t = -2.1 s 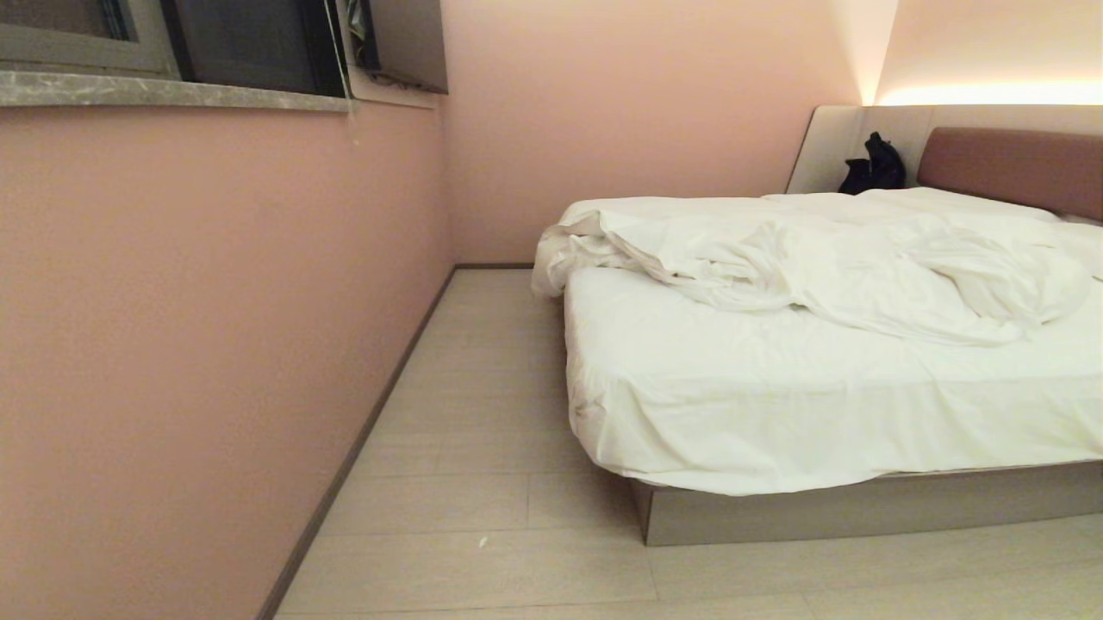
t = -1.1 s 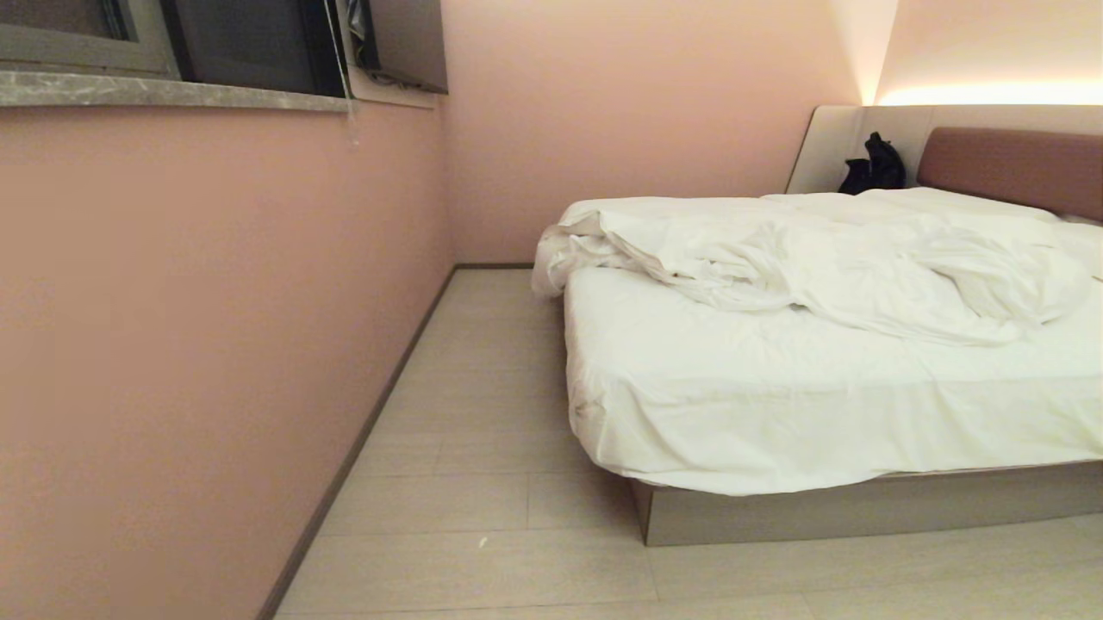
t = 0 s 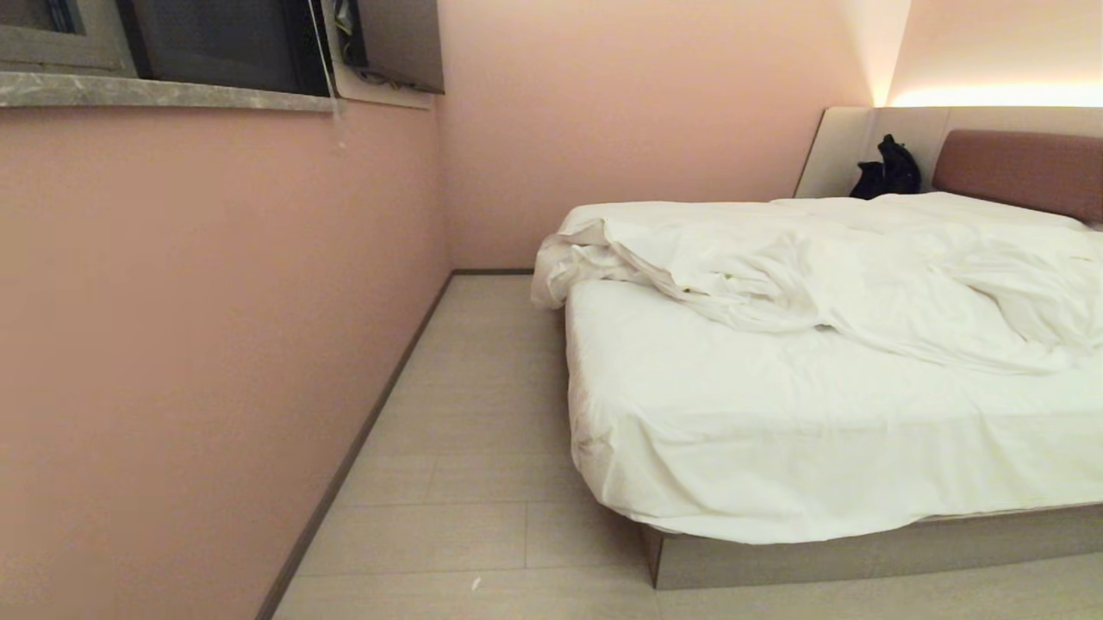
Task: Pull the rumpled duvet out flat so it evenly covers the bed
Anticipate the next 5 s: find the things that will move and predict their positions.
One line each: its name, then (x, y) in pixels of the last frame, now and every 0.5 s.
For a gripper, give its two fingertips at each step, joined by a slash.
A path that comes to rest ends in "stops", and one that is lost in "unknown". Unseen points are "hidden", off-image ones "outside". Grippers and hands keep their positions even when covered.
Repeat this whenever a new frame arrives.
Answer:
white duvet: (839, 274) (854, 288) (860, 294) (860, 294) (860, 294) (855, 295) (839, 298) (817, 301) (786, 303) (757, 305) (734, 306)

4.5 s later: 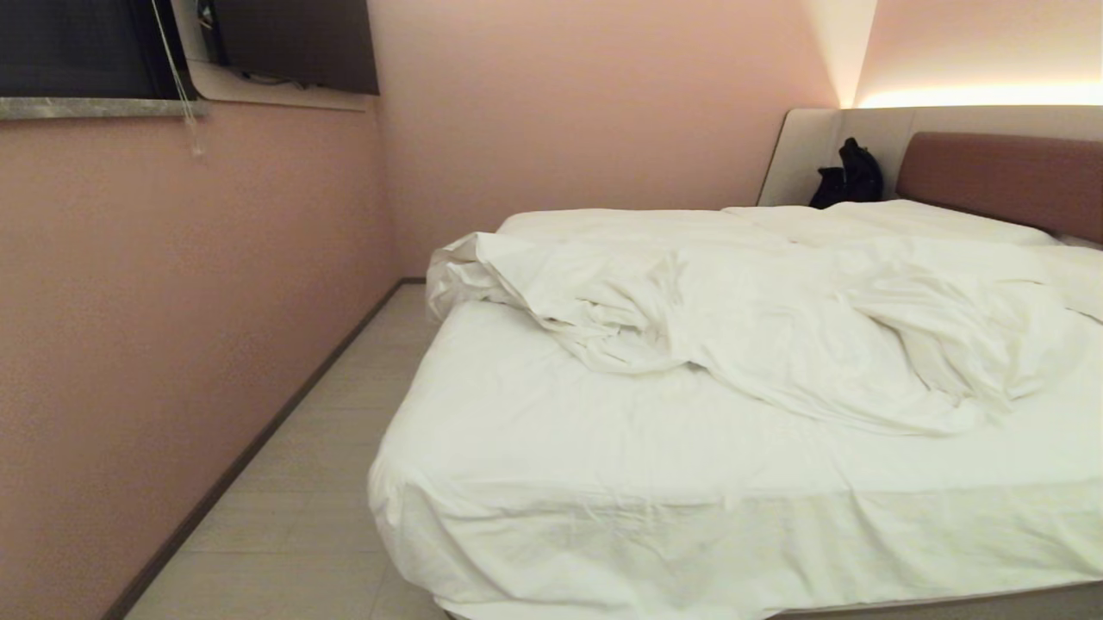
white duvet: (758, 305) (736, 306) (713, 306) (710, 307) (702, 307) (671, 307) (639, 308) (634, 310) (634, 310) (640, 323) (643, 331)

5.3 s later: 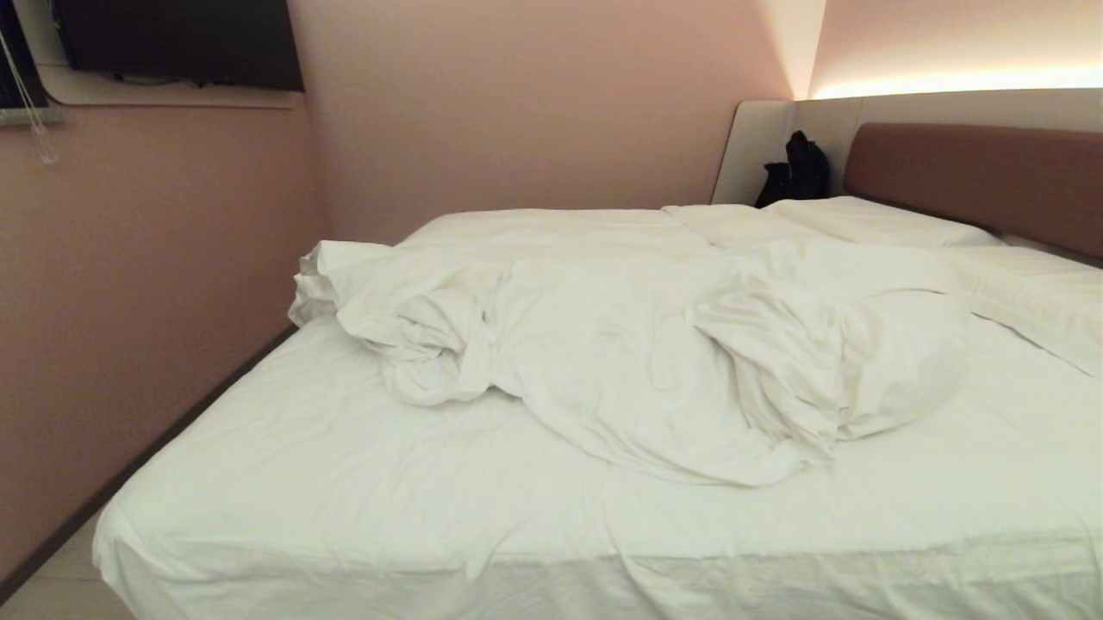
robot's left gripper: outside outside outside outside (117, 484)/(120, 483) (317, 316)/(318, 315) (407, 304)/(408, 303) (435, 315)/(436, 314) (446, 320)/(447, 319) (452, 322)/(456, 319) (450, 338)/(478, 322)

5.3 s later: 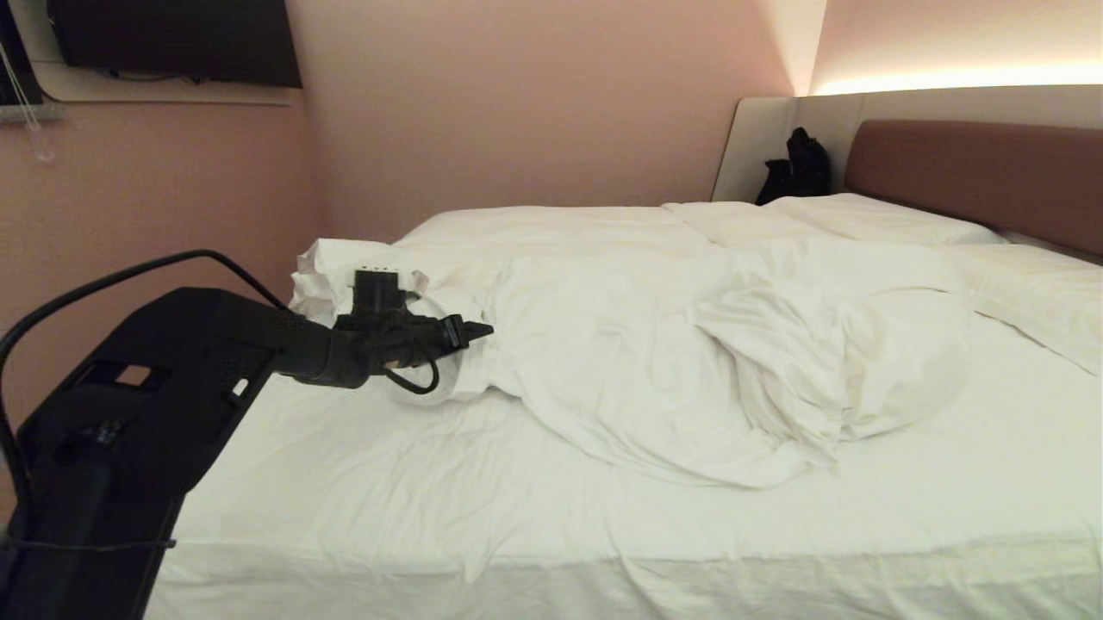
white duvet: (643, 331) (643, 331) (643, 331) (643, 331) (643, 331) (643, 331) (641, 332) (637, 334) (632, 336) (623, 339) (609, 343)
robot's left gripper: (460, 342)/(496, 326) (470, 347)/(511, 330) (470, 355)/(513, 338) (478, 356)/(503, 346) (489, 356)/(491, 355) (483, 361)/(484, 361) (463, 370)/(465, 369) (433, 374)/(435, 374) (399, 383)/(402, 382) (368, 398)/(371, 398) (306, 402)/(310, 401)

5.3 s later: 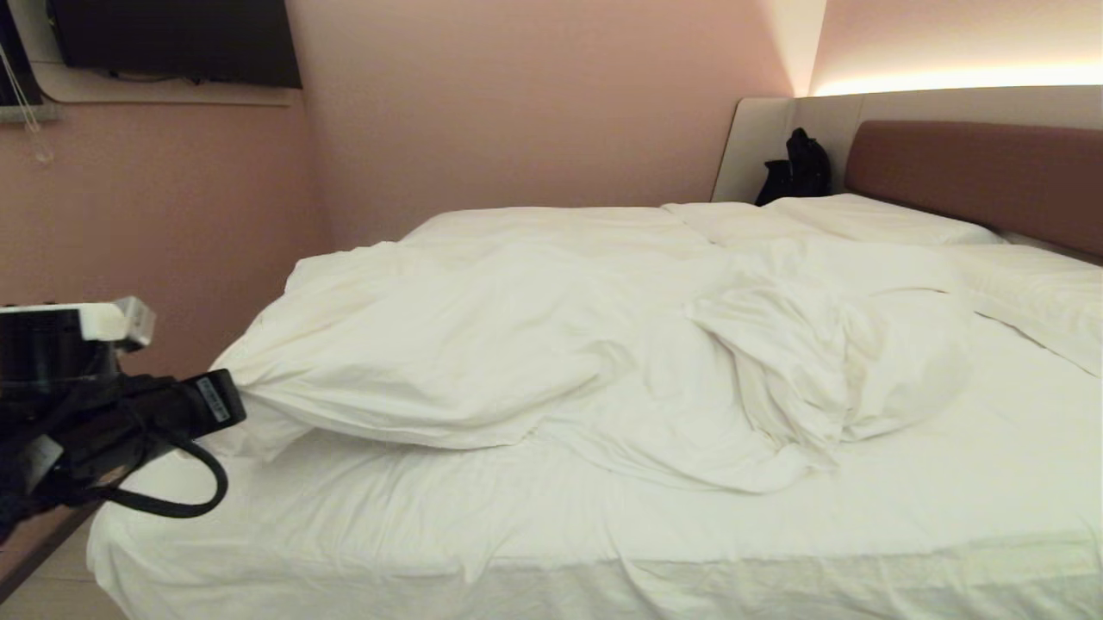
white duvet: (600, 346) (561, 359) (515, 383) (502, 394) (496, 404) (489, 414) (483, 425) stops
robot's left gripper: (231, 391)/(235, 390) (107, 399)/(112, 397) outside outside outside outside outside outside outside (29, 296)/(108, 255) (191, 266)/(215, 250)

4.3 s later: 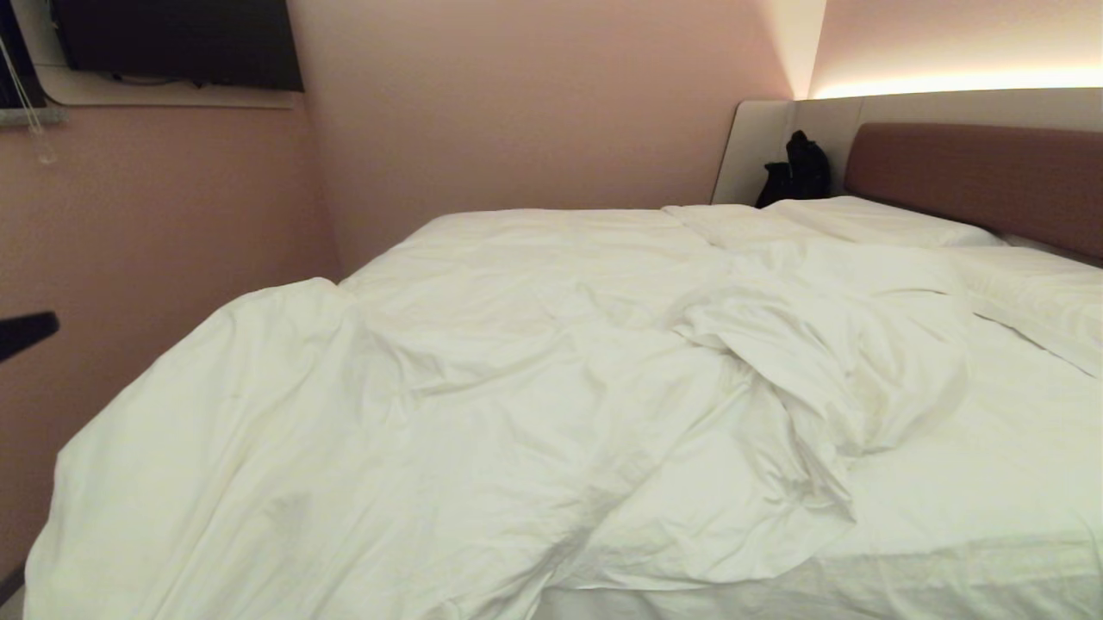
robot's left gripper: outside/(66, 317) (153, 269)/(187, 246) (237, 279)/(239, 278) (197, 300)/(199, 299) (42, 305)/(45, 304) outside outside outside outside outside outside

